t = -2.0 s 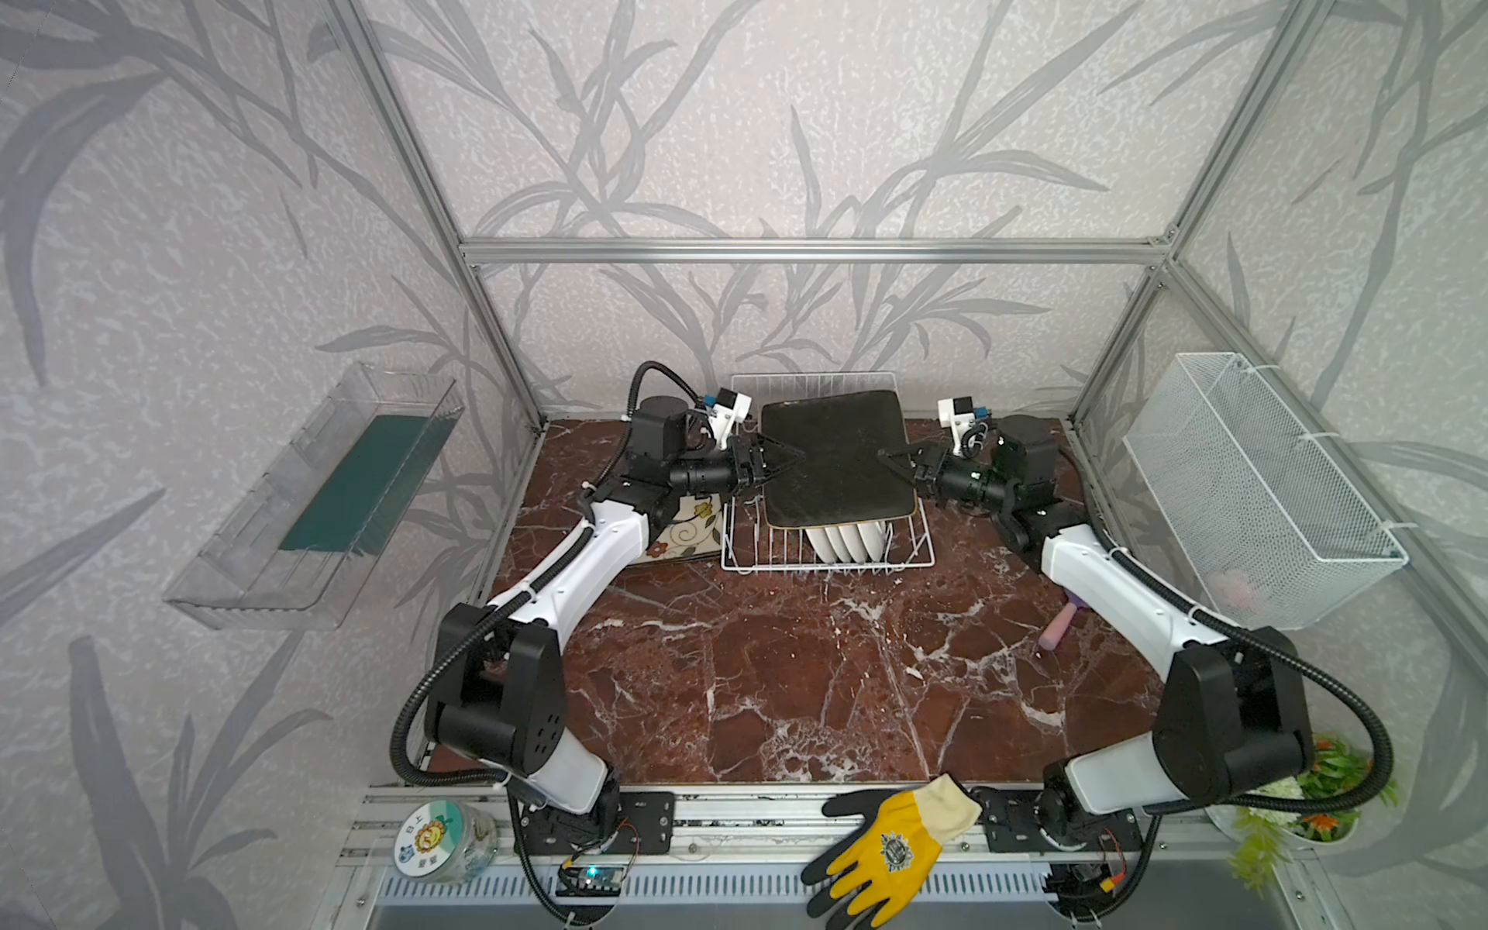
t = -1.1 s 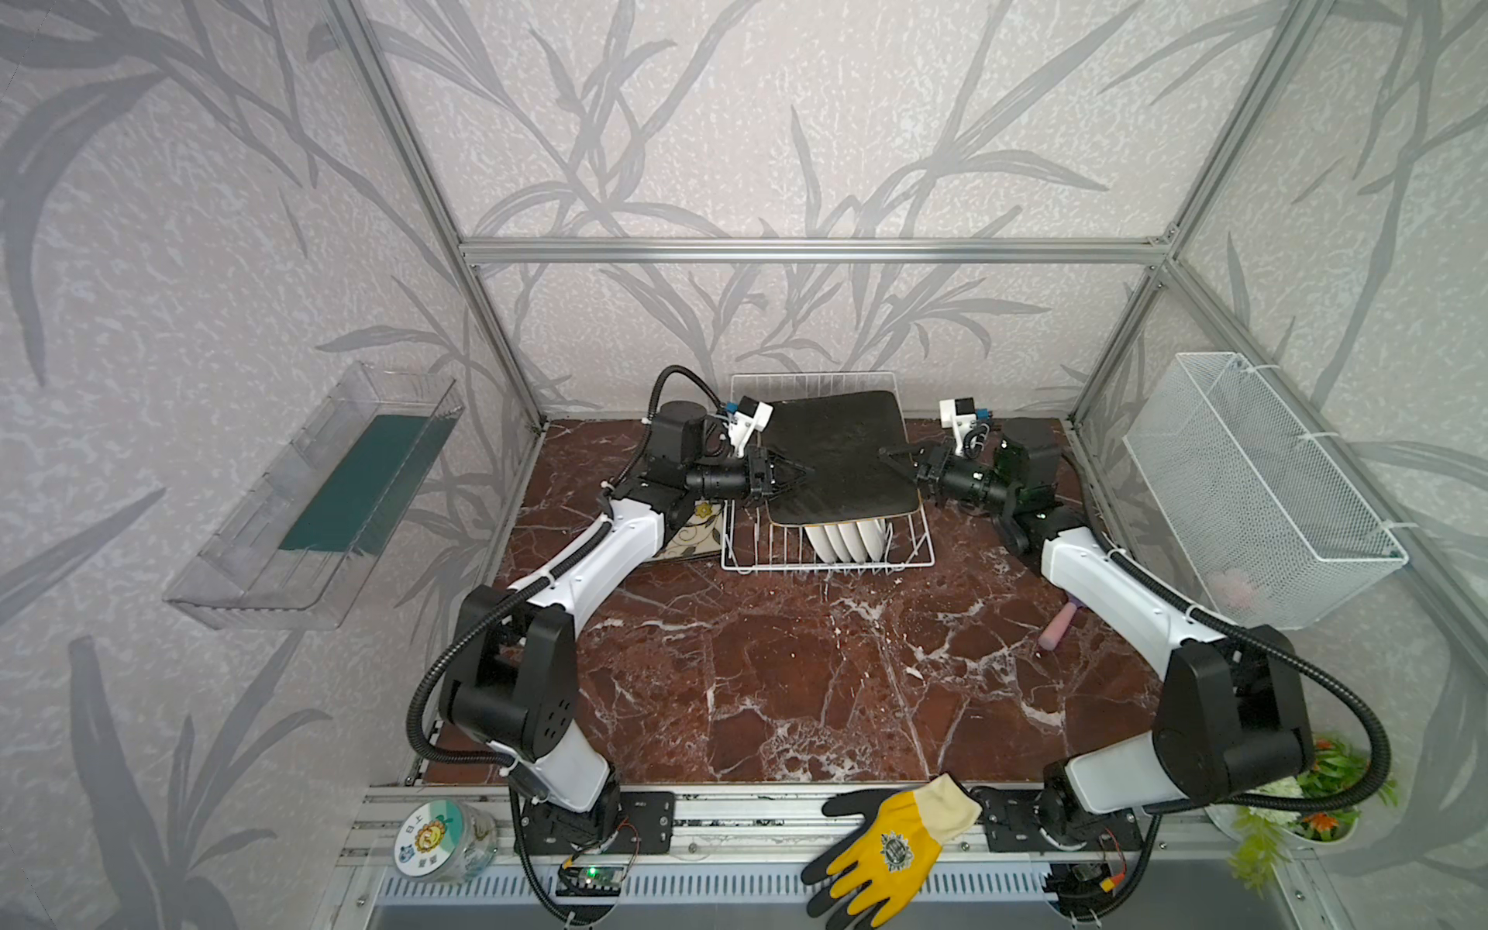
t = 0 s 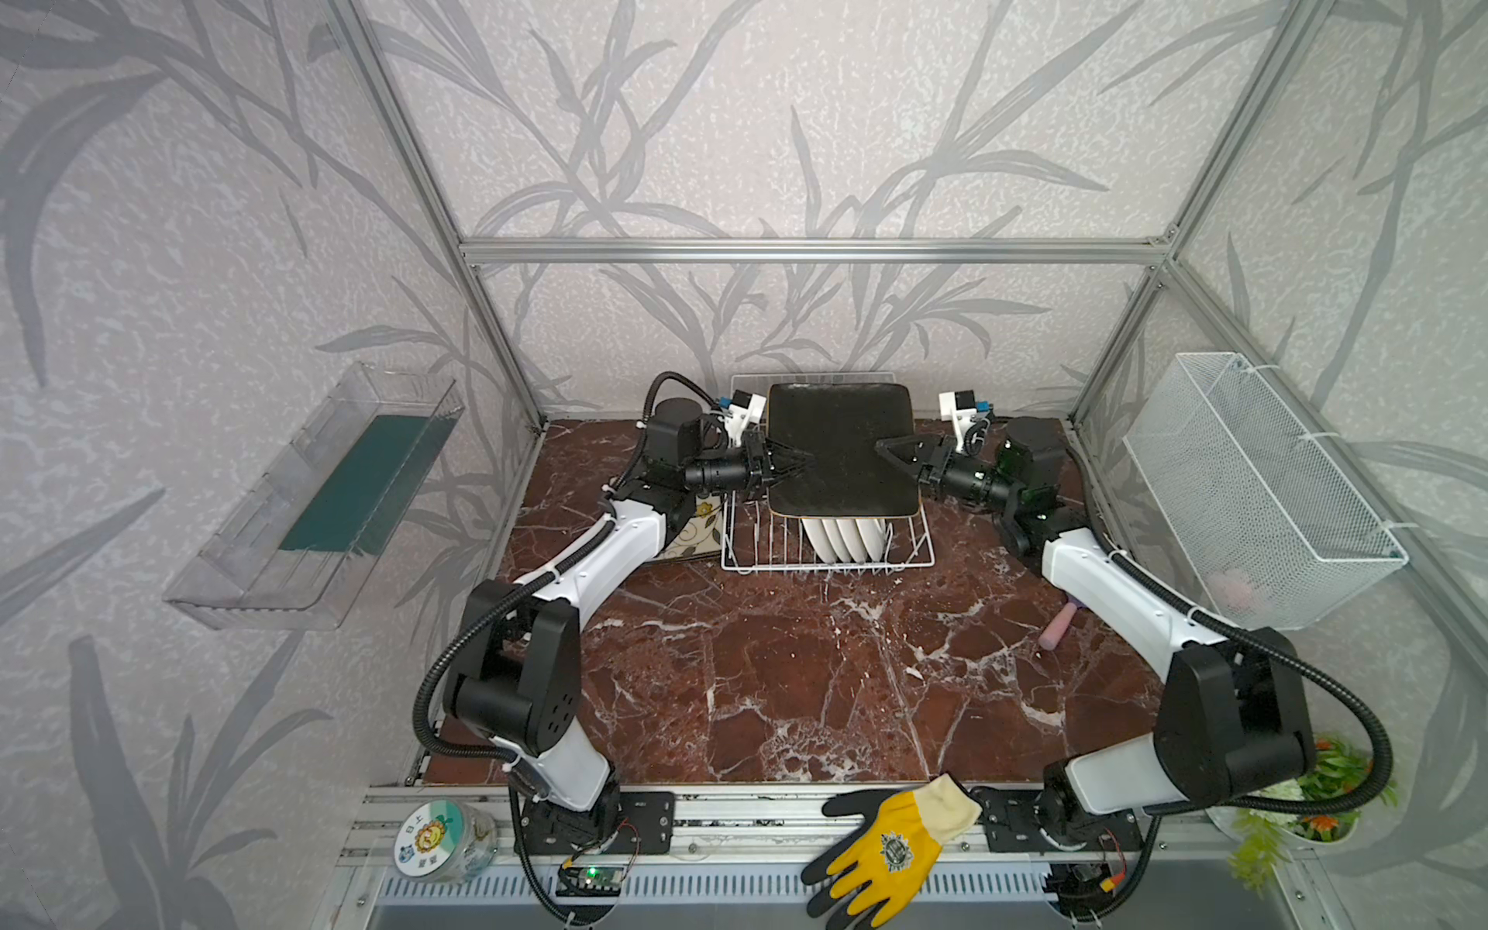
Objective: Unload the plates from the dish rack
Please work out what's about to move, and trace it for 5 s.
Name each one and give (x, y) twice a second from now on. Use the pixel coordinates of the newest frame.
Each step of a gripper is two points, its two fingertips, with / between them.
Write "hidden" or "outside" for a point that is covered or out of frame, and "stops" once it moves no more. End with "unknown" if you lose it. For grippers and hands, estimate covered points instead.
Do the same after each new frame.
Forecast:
black square plate: (842, 449) (835, 456) (784, 421) (690, 420) (654, 469) (636, 477) (648, 481) (658, 485) (659, 489) (660, 494) (660, 502)
robot's left gripper: (812, 463)/(814, 460) (802, 468)/(804, 464) (754, 435)/(757, 431) (653, 428)/(658, 425) (620, 480)/(626, 477) (615, 491)/(620, 488) (625, 493)/(630, 490) (634, 493)/(638, 490) (637, 501)/(641, 498) (636, 503)/(640, 500) (629, 515)/(639, 507)
robot's right gripper: (875, 445)/(879, 455) (877, 445)/(887, 466) (896, 459)/(923, 473) (884, 484)/(918, 482) (862, 497)/(898, 485) stops

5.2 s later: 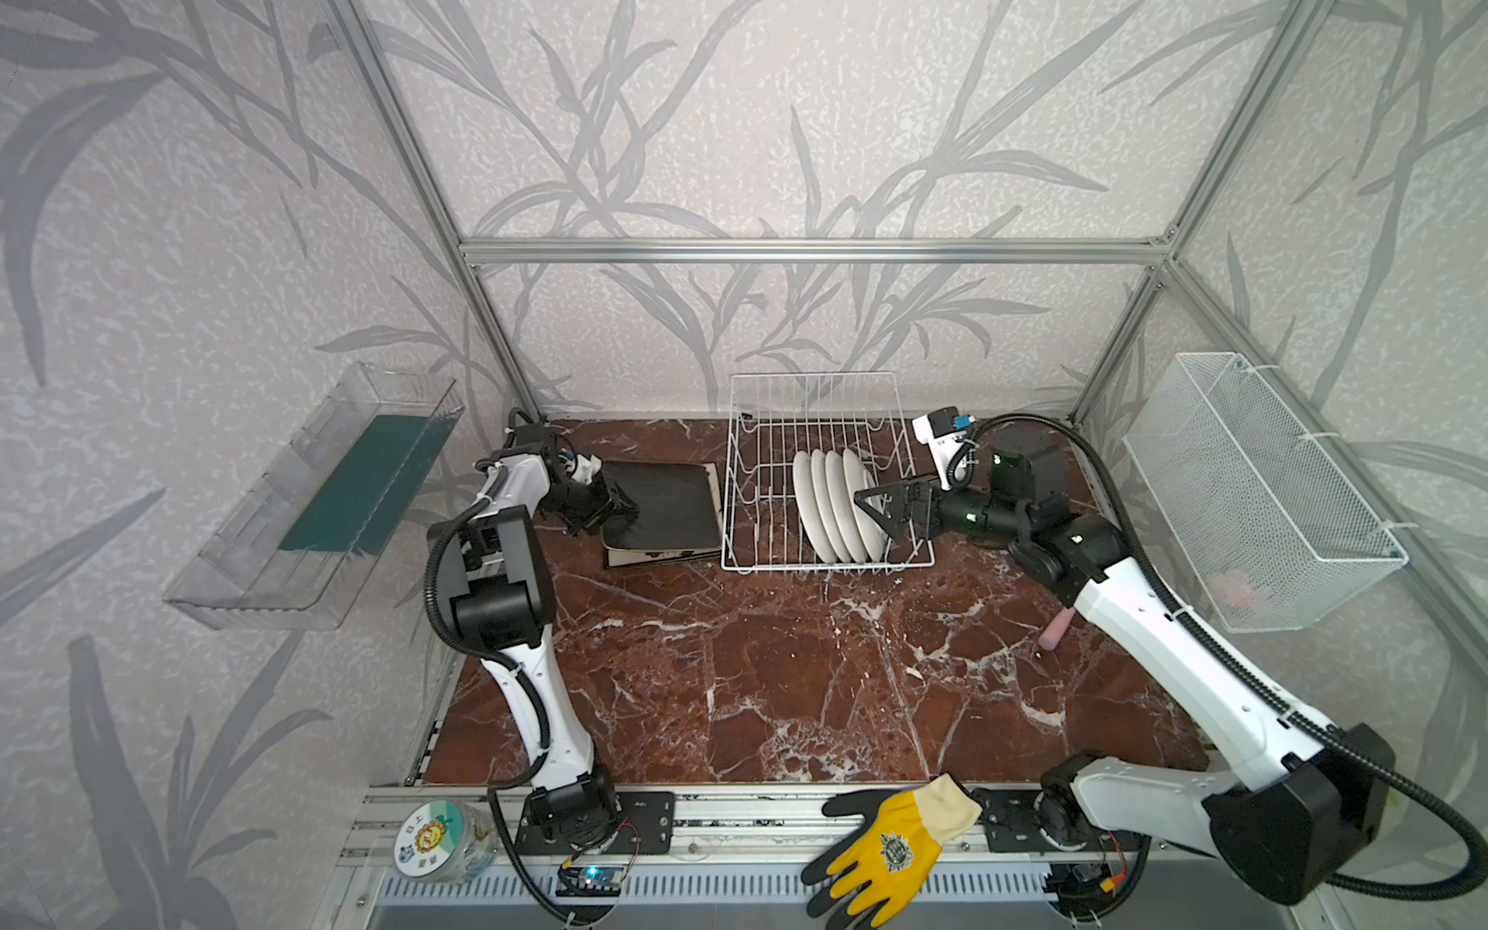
robot's left gripper: (627, 520)/(640, 509) (616, 523)/(635, 508) (606, 521)/(630, 503) (592, 505)/(622, 482) (603, 469)/(642, 443) (664, 456)/(705, 440) (737, 470)/(770, 465) (773, 490)/(799, 487) (790, 496)/(807, 494) (801, 499)/(811, 497) (805, 503)/(814, 500)
robot's right gripper: (855, 498)/(894, 486) (855, 498)/(895, 486) (855, 498)/(895, 487) (856, 499)/(895, 487) (859, 502)/(898, 490) (869, 514)/(911, 499) (871, 519)/(914, 507) (876, 524)/(920, 512) stops

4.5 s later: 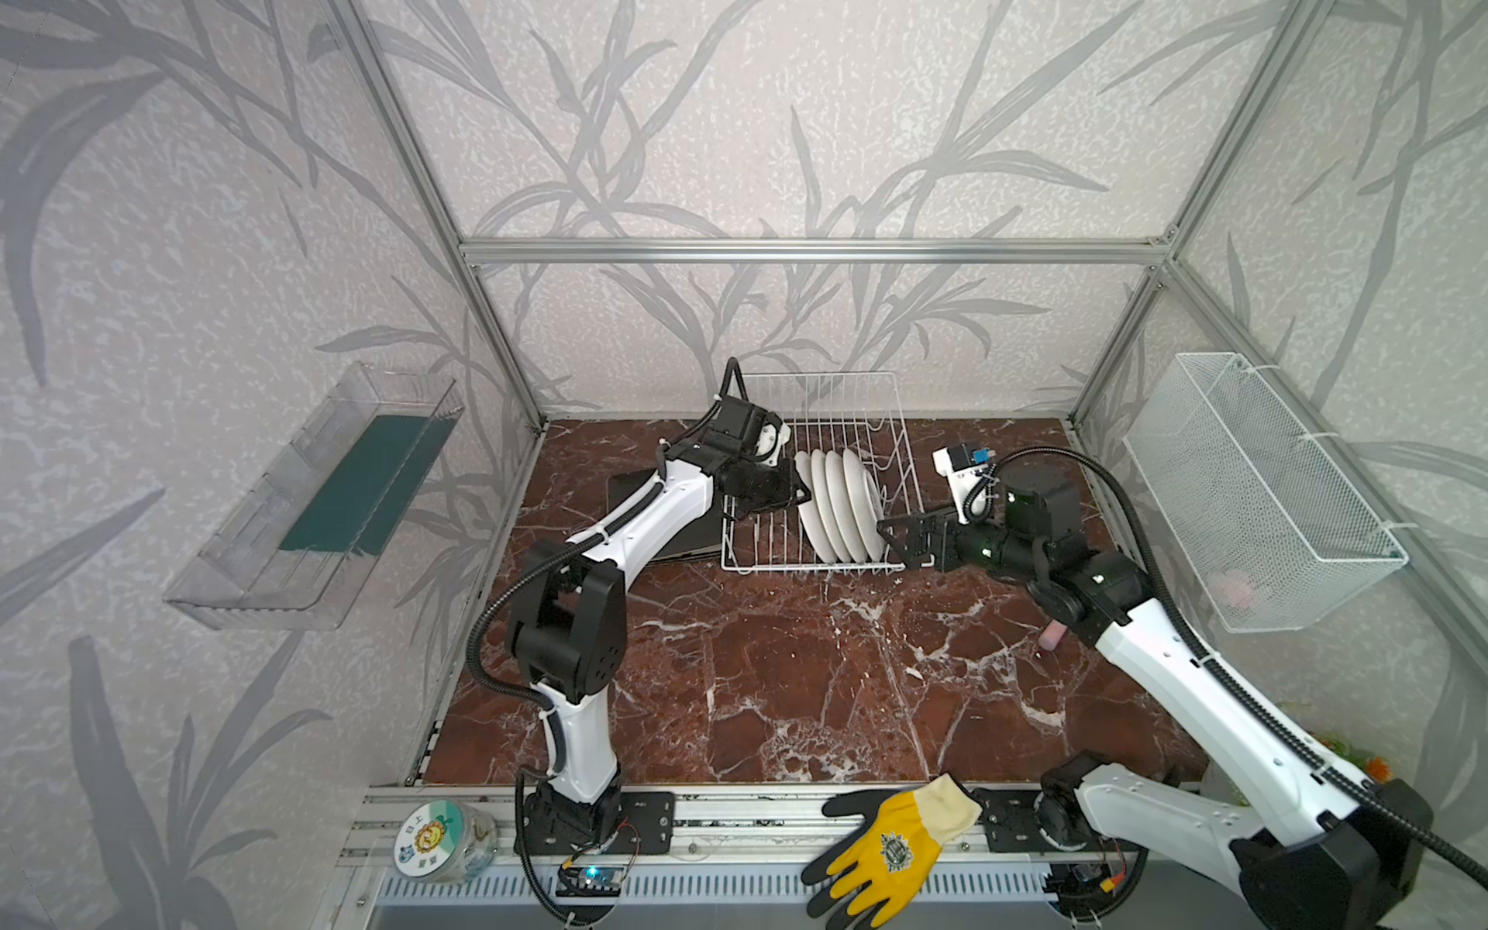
round white plate with red characters: (811, 507) (811, 507) (811, 507) (815, 507) (814, 505) (812, 496) (804, 483) (790, 463) (775, 426) (782, 416) (792, 435)
robot's left gripper: (801, 499)/(811, 497) (805, 503)/(814, 500) (813, 506)/(817, 505) (820, 504)/(822, 503) (819, 501)/(821, 500) (817, 493)/(819, 492) (810, 474)/(812, 473) (797, 464)/(799, 464) (780, 437)/(783, 437) (765, 459)/(768, 461) (775, 489)/(777, 492)
robot's right gripper: (878, 527)/(924, 513) (879, 527)/(925, 513) (880, 528)/(927, 514) (881, 527)/(928, 514) (882, 527)/(929, 513) (882, 527)/(929, 513) (883, 526)/(931, 512) (884, 526)/(931, 512) (884, 525)/(932, 512) (887, 503)/(934, 496) (880, 468)/(925, 467)

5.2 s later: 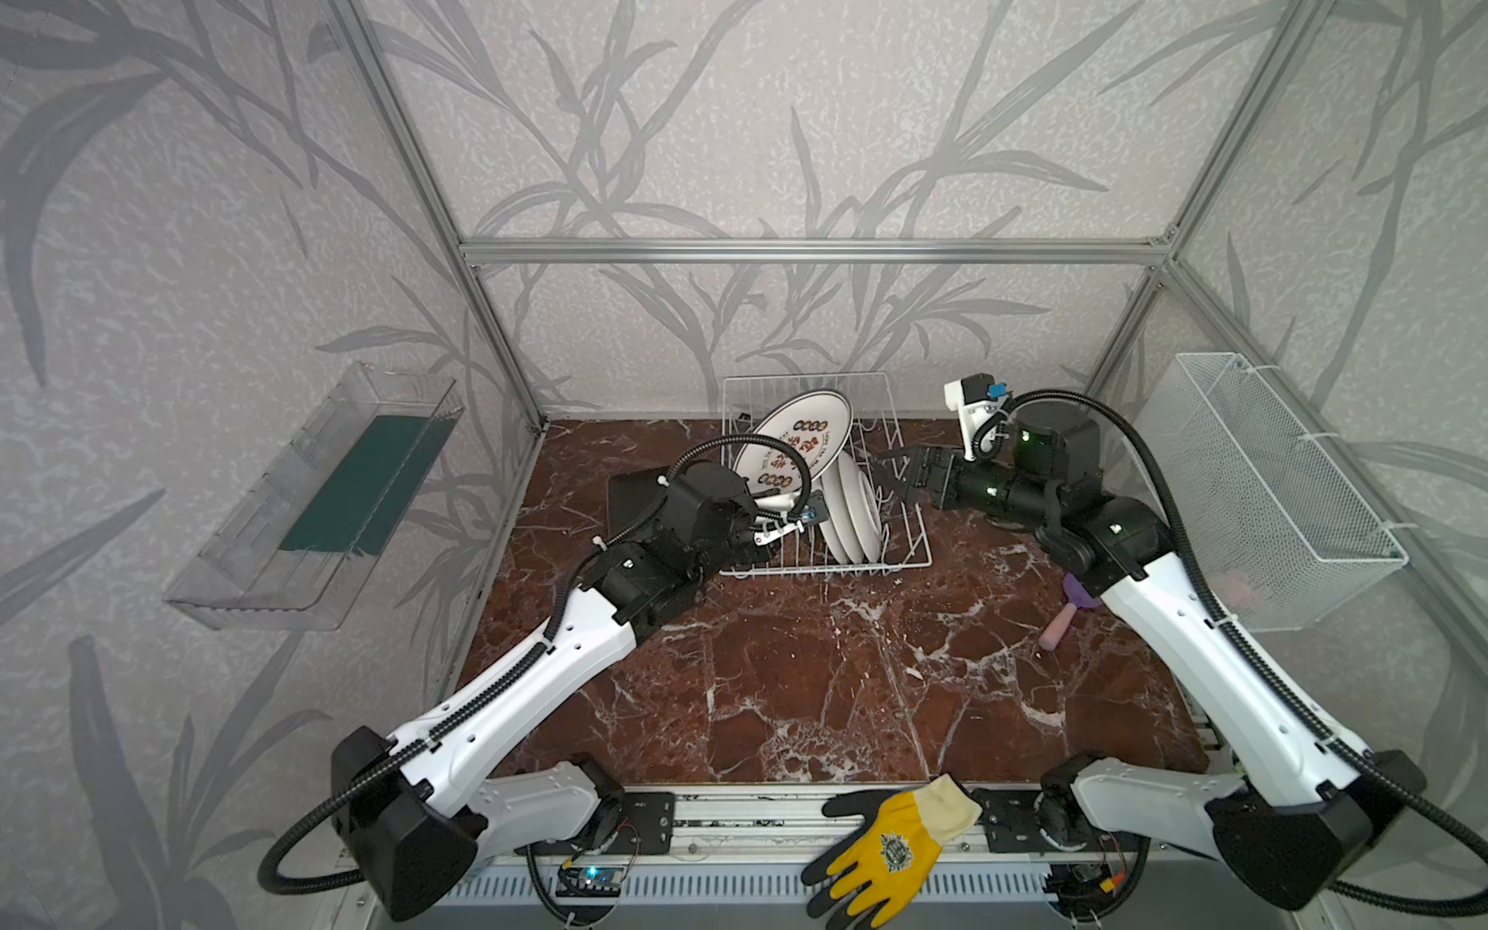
round white plate with red characters: (793, 449) (810, 456) (816, 463) (823, 459) (861, 447) (877, 446) (867, 453) (855, 460) (844, 466) (837, 470) (819, 459)
robot's left gripper: (776, 493)/(777, 496) (785, 499)/(785, 501) (789, 505)/(788, 508) (794, 504)/(794, 507) (787, 470)/(801, 520) (711, 423)/(770, 453) (759, 444)/(796, 448) (785, 455)/(801, 455) (793, 468)/(802, 468) (792, 472)/(793, 472) (781, 464)/(783, 464)
robot's right gripper: (872, 459)/(915, 459) (857, 451)/(889, 458) (858, 461)/(873, 468) (866, 461)/(871, 464) (902, 459)/(905, 461) (929, 454)/(931, 456) (919, 454)/(921, 455) (907, 459)/(910, 461) (895, 466)/(897, 467) (886, 467)/(889, 468) (886, 461)/(910, 470)

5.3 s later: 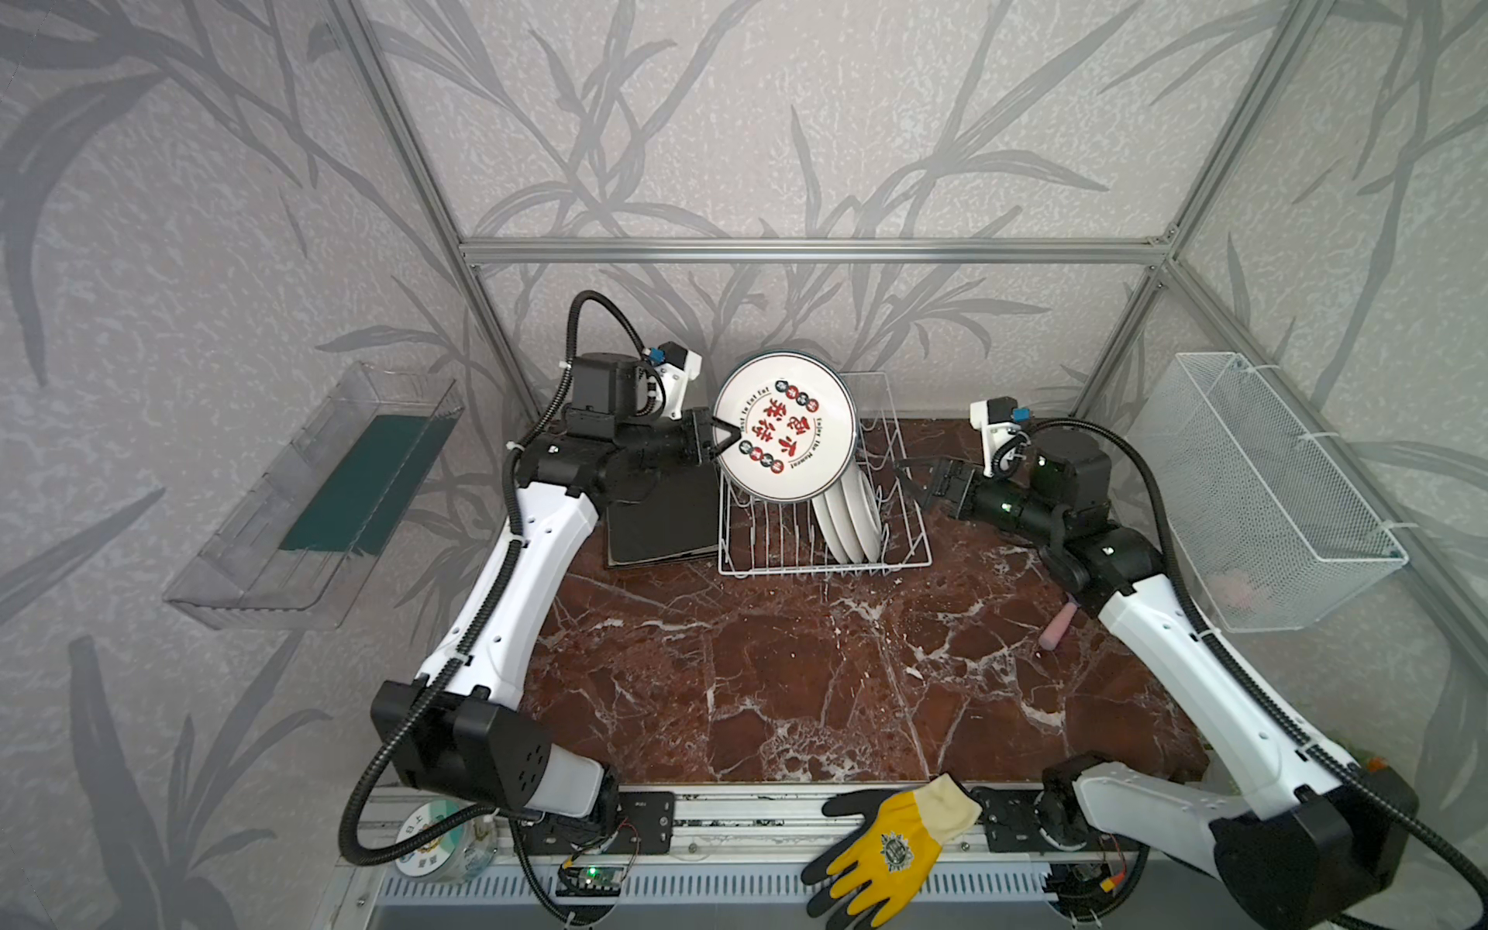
round white plate with red characters: (784, 425) (712, 424) (679, 491) (707, 571) (738, 625) (758, 644) (765, 653) (770, 663) stops
robot's left gripper: (736, 433)/(738, 433) (659, 430)/(661, 429) (634, 506)/(636, 504) (661, 600)/(663, 598) (697, 642)/(699, 641) (716, 653)/(718, 651) (727, 669)/(728, 667) (730, 672)/(732, 671) (725, 677)/(742, 664) (705, 689)/(742, 662) (680, 618)/(730, 594)
robot's right gripper: (894, 465)/(932, 471) (888, 486)/(928, 483) (885, 495)/(925, 488) stops

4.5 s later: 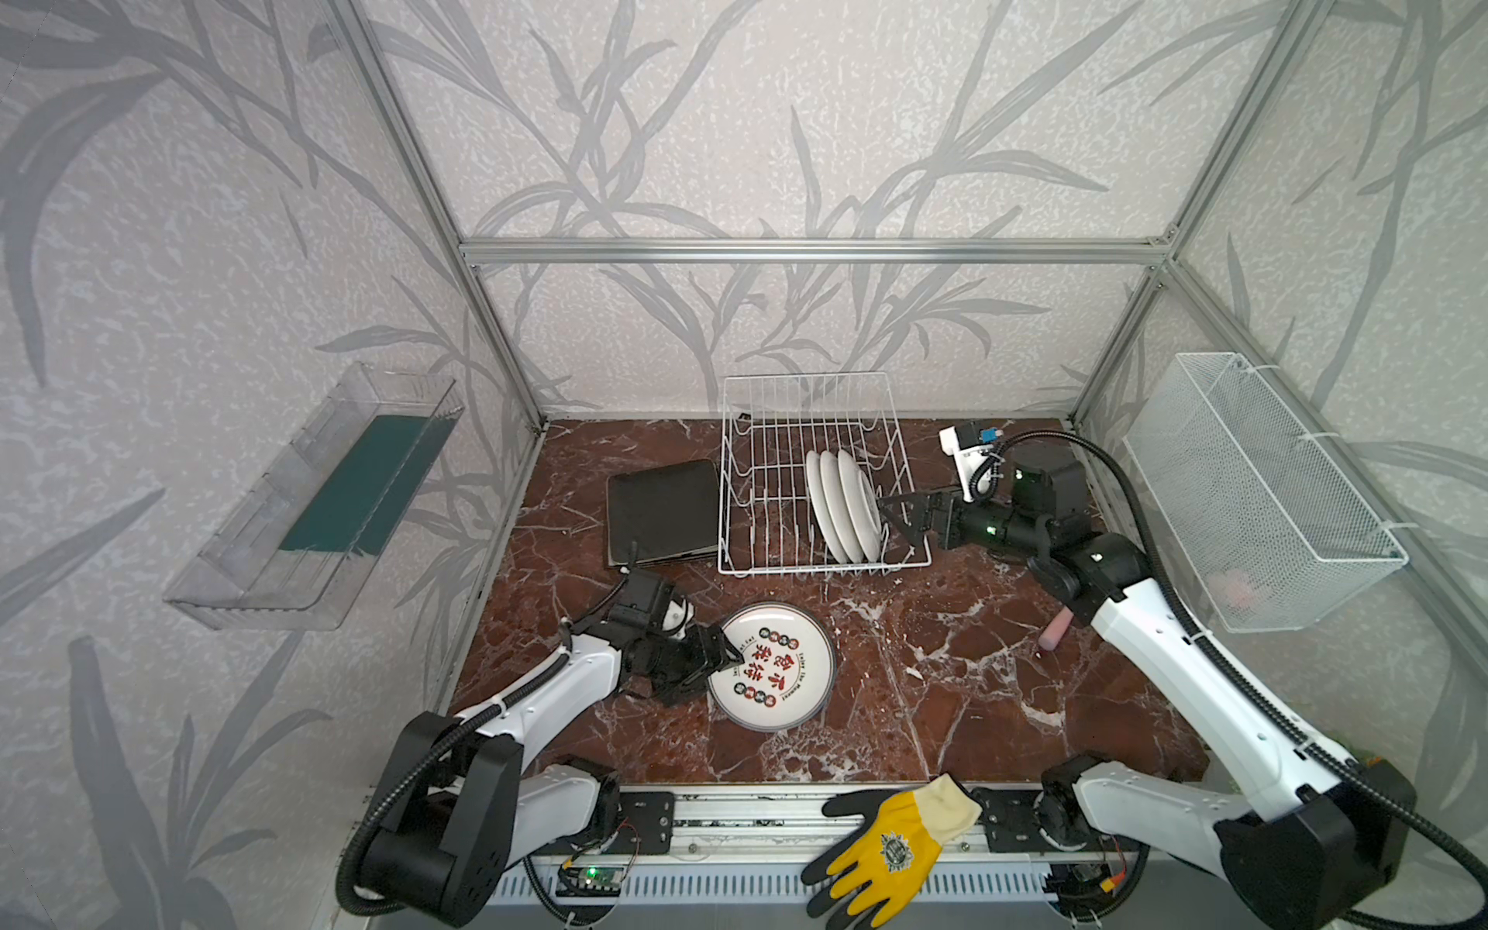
round white plate: (825, 507) (825, 507) (825, 507) (825, 507) (825, 507) (825, 507) (827, 507) (835, 507) (845, 507) (852, 502) (849, 484)
robot's left gripper: (705, 689)/(742, 662) (680, 618)/(730, 594) (693, 526)/(744, 508) (755, 496)/(794, 486) (802, 506)/(821, 501) (815, 501)/(824, 499) (826, 498)/(829, 497) (836, 497)/(838, 496) (856, 500)/(857, 499) (856, 492)/(858, 491) (853, 473)/(855, 472)
robot's right gripper: (879, 504)/(921, 495) (881, 506)/(924, 497) (890, 512)/(936, 503) (894, 515)/(943, 506) stops

